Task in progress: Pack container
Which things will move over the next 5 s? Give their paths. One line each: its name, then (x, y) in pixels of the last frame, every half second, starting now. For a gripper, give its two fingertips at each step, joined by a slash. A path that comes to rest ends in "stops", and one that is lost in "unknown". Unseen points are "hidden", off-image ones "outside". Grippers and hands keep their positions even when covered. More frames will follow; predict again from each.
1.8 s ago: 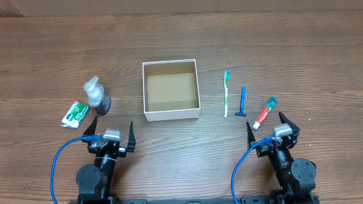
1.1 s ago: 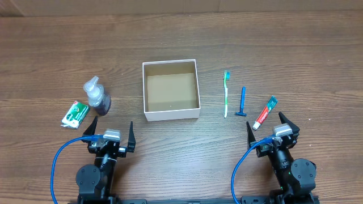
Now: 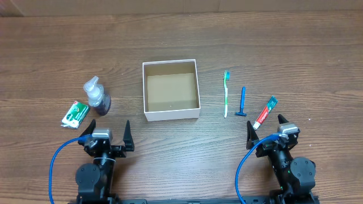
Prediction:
clear pump bottle: (98, 97) (98, 97) (98, 97) (98, 97) (98, 97) (99, 98) (105, 76) (145, 65) (154, 69) (153, 74) (152, 79)
robot's left gripper: (96, 121)/(127, 122) (74, 121)/(109, 116) (70, 104)/(106, 98) (64, 91)/(95, 88) (89, 90)/(115, 91) (94, 94)/(104, 94) (95, 85)/(106, 85) (147, 50)/(159, 50) (150, 69)/(161, 68) (138, 70)/(164, 67) (105, 62)/(141, 61)
robot's right gripper: (248, 122)/(277, 117) (255, 110)/(284, 111) (250, 104)/(280, 107) (253, 103)/(283, 107) stops

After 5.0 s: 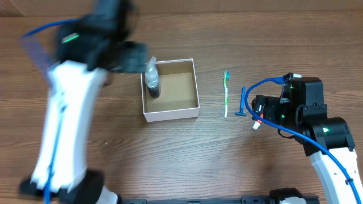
green soap packet: hidden (75, 114) (75, 114) (77, 114) (79, 113) (91, 94) (144, 60) (183, 76) (184, 79) stops
robot's left gripper: (105, 62)/(141, 61) (40, 105)/(73, 92) (68, 111)/(96, 111) (66, 115)/(92, 114) (76, 116)/(87, 116) (77, 98)/(88, 96) (167, 53)/(180, 55) (179, 70)/(190, 70) (171, 62)/(200, 63) (63, 82)/(100, 68) (60, 86)/(95, 71)
robot's right gripper: (254, 103)/(284, 107) (254, 103)/(284, 107) (254, 103)/(284, 107) (254, 104)/(284, 108) (254, 104)/(284, 108) (254, 104)/(284, 108) (254, 104)/(284, 108) (254, 104)/(284, 108) (254, 104)/(284, 108) (253, 95)/(253, 95) (211, 100)/(211, 100)

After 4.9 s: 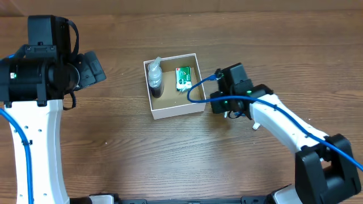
green toothbrush: (226, 93) (226, 93) (226, 93) (226, 93) (226, 93) (227, 94) (231, 89) (205, 90) (170, 96) (168, 103) (167, 109)
robot's right gripper: (214, 102)/(214, 102) (200, 110)/(200, 110) (216, 73)/(240, 70) (217, 83)/(238, 82) (219, 86)/(239, 86) (226, 93)/(233, 93) (230, 95)/(230, 95) (194, 79)/(194, 78) (172, 97)/(172, 97) (167, 104)/(171, 89) (185, 60)/(204, 48)

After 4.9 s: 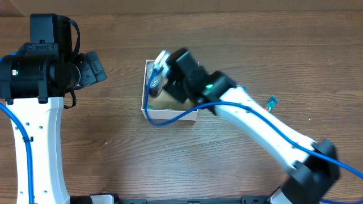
blue razor: (242, 102) (242, 102) (242, 102) (243, 102) (243, 103) (230, 88) (190, 77) (189, 92) (191, 92) stops
robot's right gripper: (171, 82)/(183, 68) (252, 75)/(271, 79) (237, 94)/(253, 97) (235, 96)/(250, 100) (243, 99)/(244, 99) (240, 77)/(241, 77) (186, 75)/(187, 75) (185, 76)/(202, 75) (269, 77)/(289, 94) (259, 109)/(276, 125) (265, 114)/(269, 118)

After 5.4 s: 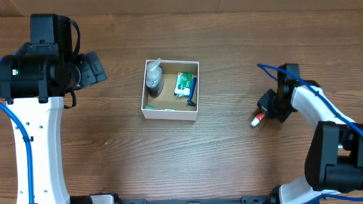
red and teal toothpaste tube: (265, 111) (213, 58) (198, 71) (184, 85) (172, 95) stops
robot's left gripper: (60, 85)/(96, 71) (60, 85)/(96, 71) (60, 85)/(96, 71) (63, 76)/(99, 64) (86, 72)/(120, 66) (87, 120)/(126, 117) (85, 143)/(120, 141) stops
robot's right gripper: (264, 111)/(265, 111) (195, 66)/(195, 66) (180, 88)/(190, 87) (233, 42)/(260, 46) (252, 50)/(282, 56) (266, 105)/(298, 111) (251, 136)/(276, 142) (251, 136)/(276, 142) (256, 133)/(286, 130) (250, 118)/(281, 111) (250, 118)/(281, 111)

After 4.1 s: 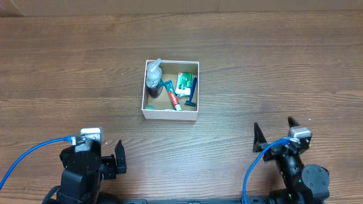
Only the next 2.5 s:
robot's left gripper: (84, 144)/(120, 142) (84, 144)/(120, 142) (84, 144)/(120, 142) (76, 142)/(111, 135) (90, 117)/(123, 116) (99, 119)/(131, 121)
robot's right gripper: (255, 124)/(287, 119) (250, 118)/(281, 111) stops

